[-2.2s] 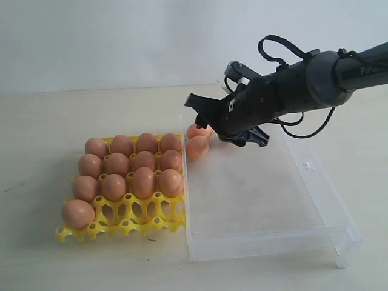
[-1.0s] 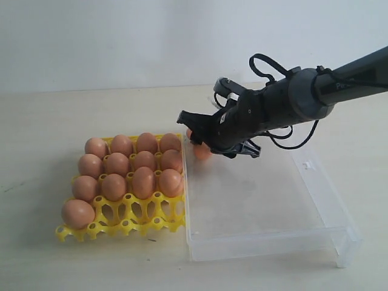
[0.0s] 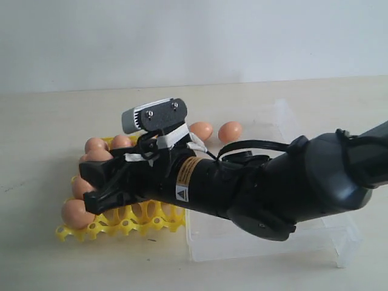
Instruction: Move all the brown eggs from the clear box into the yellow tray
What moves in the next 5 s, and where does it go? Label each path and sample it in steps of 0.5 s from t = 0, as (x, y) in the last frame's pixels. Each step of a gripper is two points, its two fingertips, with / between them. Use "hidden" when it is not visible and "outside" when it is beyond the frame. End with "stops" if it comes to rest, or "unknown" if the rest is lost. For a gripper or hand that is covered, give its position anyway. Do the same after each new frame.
brown egg: (99, 162) (100, 172) (102, 182) (104, 192) (108, 203) (110, 212) stops
brown egg: (230, 132) (230, 132) (230, 132) (230, 132) (230, 132) (230, 132) (230, 132) (230, 132) (231, 133) (191, 135) (145, 148)
robot's right gripper: (84, 170)/(112, 157) (90, 193)/(116, 181) (89, 192)/(116, 182) (86, 194)/(118, 181) (131, 111)/(136, 110) (252, 107)/(254, 108) (226, 111)/(250, 130) (225, 123)/(247, 140) (224, 123)/(243, 135) (193, 118)/(217, 117) (131, 158)/(155, 141)

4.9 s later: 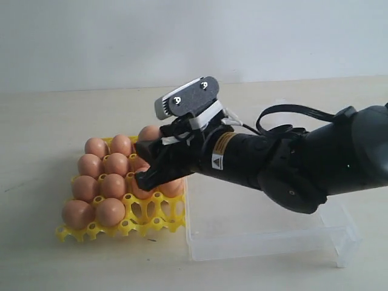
brown egg: (151, 138) (139, 180) (137, 194) hidden hidden (142, 209) stops
robot's right gripper: (138, 147)/(163, 132) (127, 197)/(151, 177) (122, 206)/(147, 188) (120, 203)/(148, 184) (201, 88)/(202, 88) (224, 137)/(232, 113) (216, 151)/(213, 119) (209, 152)/(206, 123) (194, 148)/(193, 120) (193, 147)/(192, 125) (199, 134)/(199, 134)

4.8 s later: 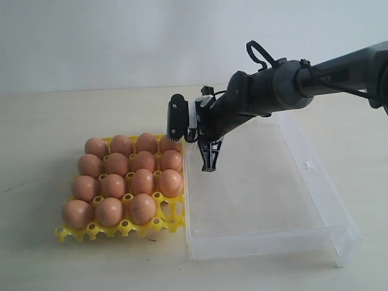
brown egg: hidden (205, 132) (205, 135) (205, 136) (207, 135) (204, 137) (199, 138) hidden hidden hidden (158, 179)
robot's right gripper: (193, 141)/(193, 140) (200, 112)/(200, 112) (215, 132)/(234, 116) (214, 154)/(220, 126) (210, 156)/(216, 128) (201, 149)/(207, 122) (199, 154)/(205, 128) (192, 153)/(199, 131) (219, 122)/(241, 106) (154, 138)/(182, 126) (139, 180)/(165, 164)

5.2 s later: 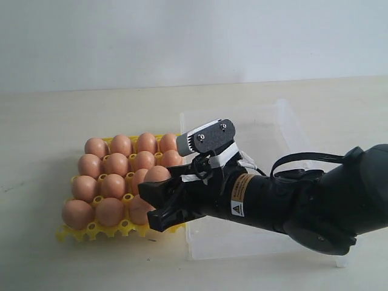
brown egg: (158, 179) (167, 187) (170, 198) (170, 208) stops
robot's right gripper: (141, 190)/(167, 174) (154, 196)/(180, 184) (153, 193)/(183, 181) (181, 101)/(182, 101) (276, 44)/(276, 44) outside outside outside outside outside outside

